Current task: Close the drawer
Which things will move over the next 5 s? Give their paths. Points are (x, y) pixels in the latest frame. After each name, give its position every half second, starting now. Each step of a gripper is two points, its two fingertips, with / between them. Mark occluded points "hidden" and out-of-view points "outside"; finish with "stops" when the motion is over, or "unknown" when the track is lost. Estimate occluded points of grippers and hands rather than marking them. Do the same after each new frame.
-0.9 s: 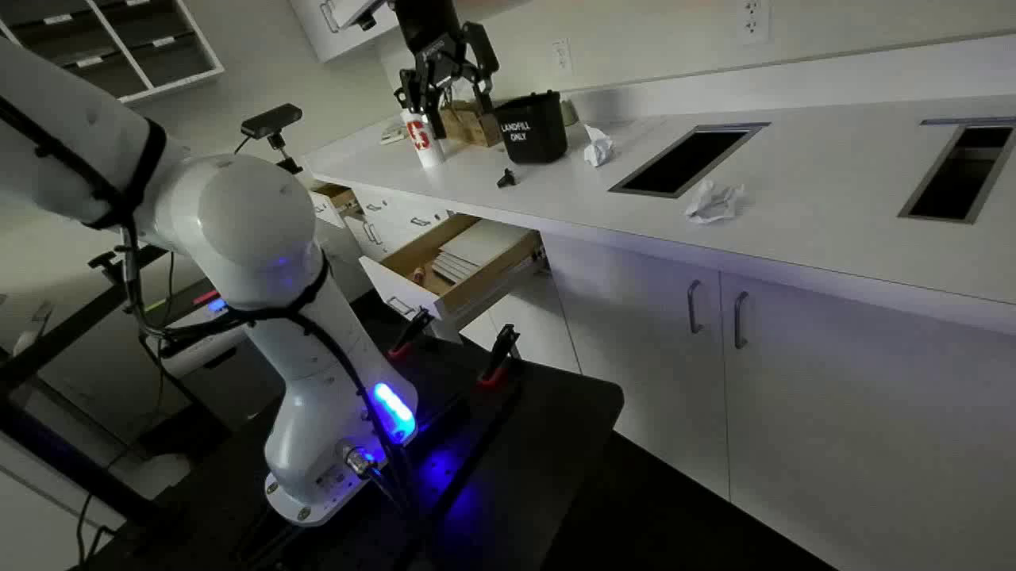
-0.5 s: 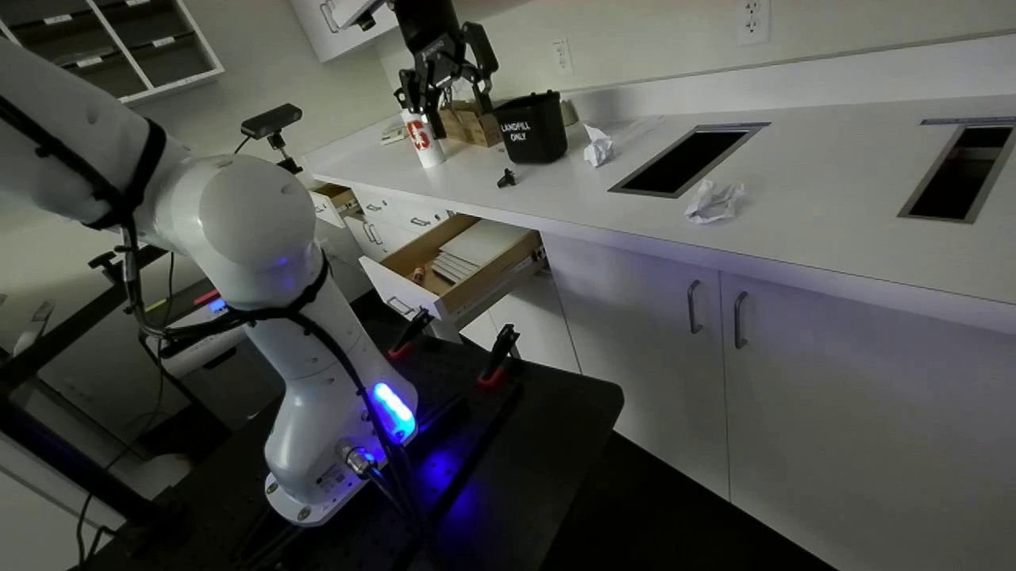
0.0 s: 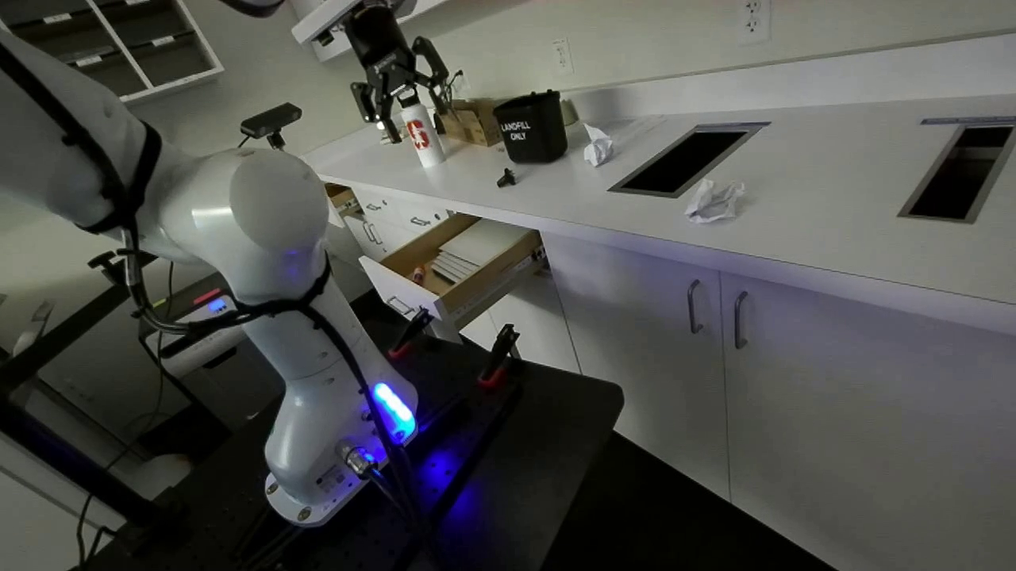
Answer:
gripper: (446, 116)/(402, 141) (383, 145)/(344, 172) (373, 153)/(334, 180) (355, 169)/(319, 197) (338, 205)/(313, 232) (340, 208)/(314, 235) (340, 235)/(325, 260) (342, 276)/(344, 288) (357, 296)/(357, 296) (360, 298)/(360, 298) (383, 301)/(383, 301)

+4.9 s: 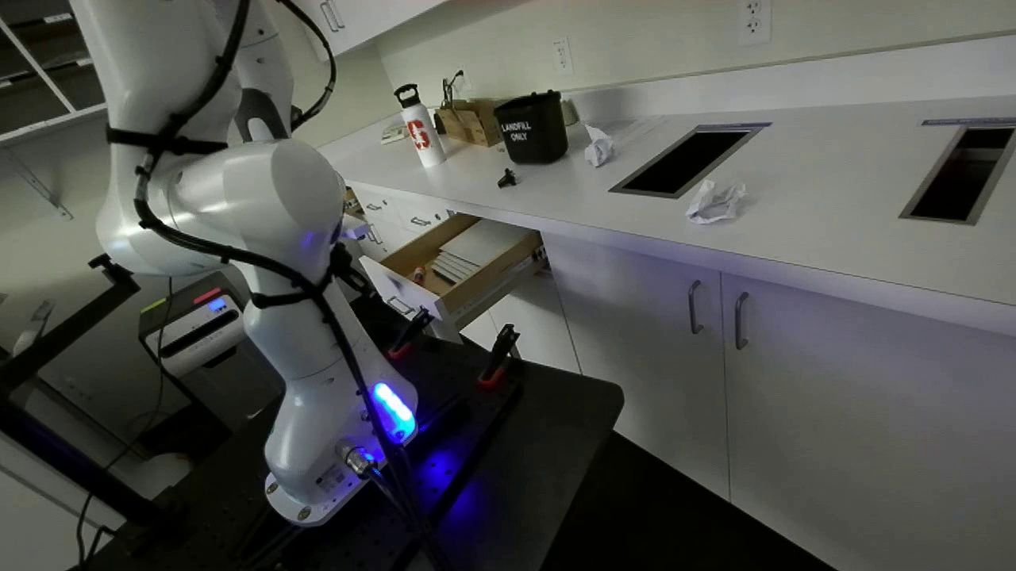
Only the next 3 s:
white-fronted wooden drawer: (452, 273) (459, 269) (471, 263) (491, 251) (509, 241) (518, 236) (518, 236)
gripper: (377, 300)/(377, 300) (398, 296)/(399, 296) (418, 287)/(418, 287) (451, 274)/(451, 274) (483, 261)/(483, 262) (493, 260)/(493, 260) (467, 262)/(467, 262)

